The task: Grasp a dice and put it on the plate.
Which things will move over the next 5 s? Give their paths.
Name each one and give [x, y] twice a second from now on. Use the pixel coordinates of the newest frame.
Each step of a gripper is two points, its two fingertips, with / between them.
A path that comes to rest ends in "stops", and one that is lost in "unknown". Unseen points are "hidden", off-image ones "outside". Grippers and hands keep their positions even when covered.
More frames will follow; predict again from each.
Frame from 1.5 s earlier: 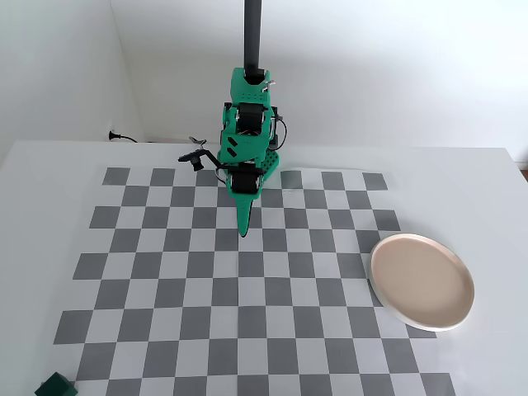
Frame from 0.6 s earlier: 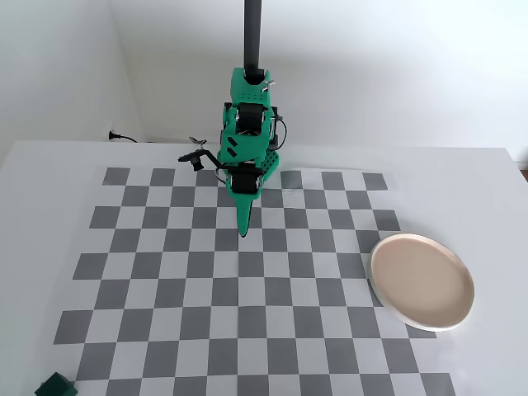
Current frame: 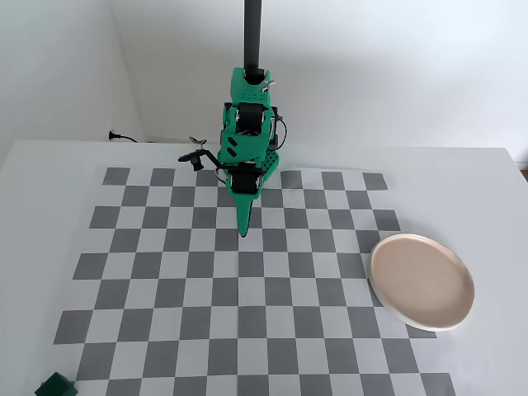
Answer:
gripper: [241, 238]/[241, 238] [242, 239]/[241, 241] [244, 240]/[244, 240] [246, 233]/[246, 233] [244, 229]/[244, 229] [233, 254]/[233, 254] [219, 267]/[219, 267] [188, 292]/[206, 296] [121, 314]/[146, 325] [53, 324]/[74, 342] [35, 338]/[60, 365]

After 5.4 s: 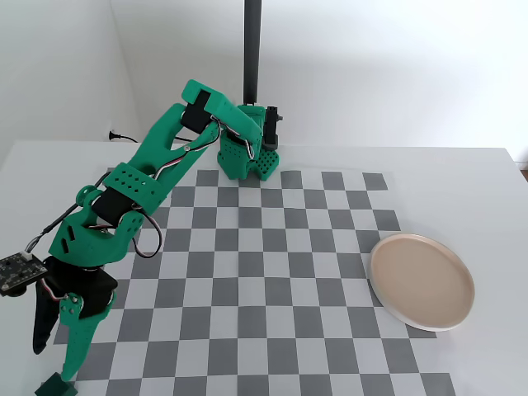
dark green cube: [56, 388] [56, 388] [56, 388] [56, 388] [56, 388] [56, 388] [56, 389] [54, 389] [61, 386] [62, 383] [71, 382]
gripper: [33, 358]/[57, 384] [47, 379]/outside [46, 385]/outside [33, 377]/outside [38, 379]/outside [52, 386]/outside [46, 392]/outside [45, 393]/outside [46, 391]/outside [56, 384]/outside [66, 384]/outside

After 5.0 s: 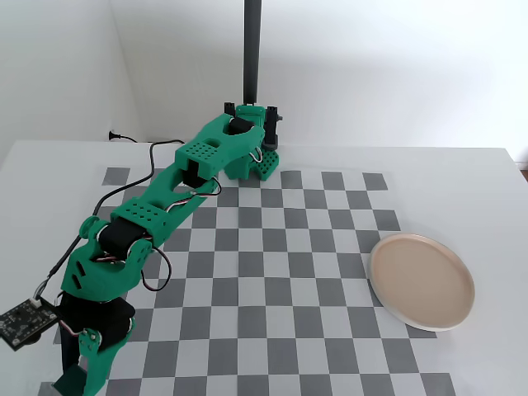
dark green cube: [71, 382] [92, 380] [177, 354] [269, 321] [352, 285] [407, 261] [421, 256] [431, 265] [425, 284] [421, 282] [421, 282]
gripper: [66, 384]/outside [85, 383]/outside [152, 364]/[173, 373] [257, 331]/[281, 332] [348, 289]/[370, 283] [405, 270]/[422, 261] [417, 263]/[430, 253] [423, 274]/[433, 264] [430, 292]/[444, 281] [423, 284]/[435, 276] [417, 253]/[418, 252]

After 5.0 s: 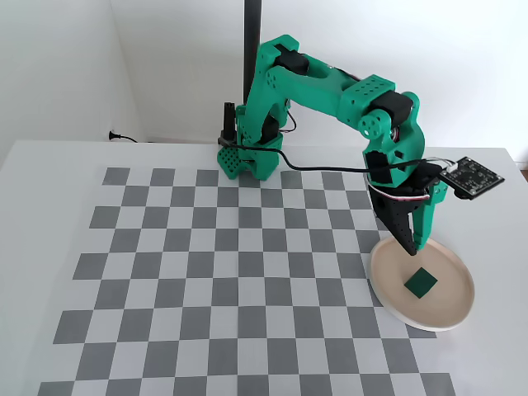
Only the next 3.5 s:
gripper: [417, 253]/[418, 252] [366, 209]/[367, 209] [299, 228]/[299, 228] [260, 243]/[261, 243] [246, 251]/[246, 251] [249, 243]/[249, 243] [248, 238]/[248, 238] [246, 238]/[246, 238]

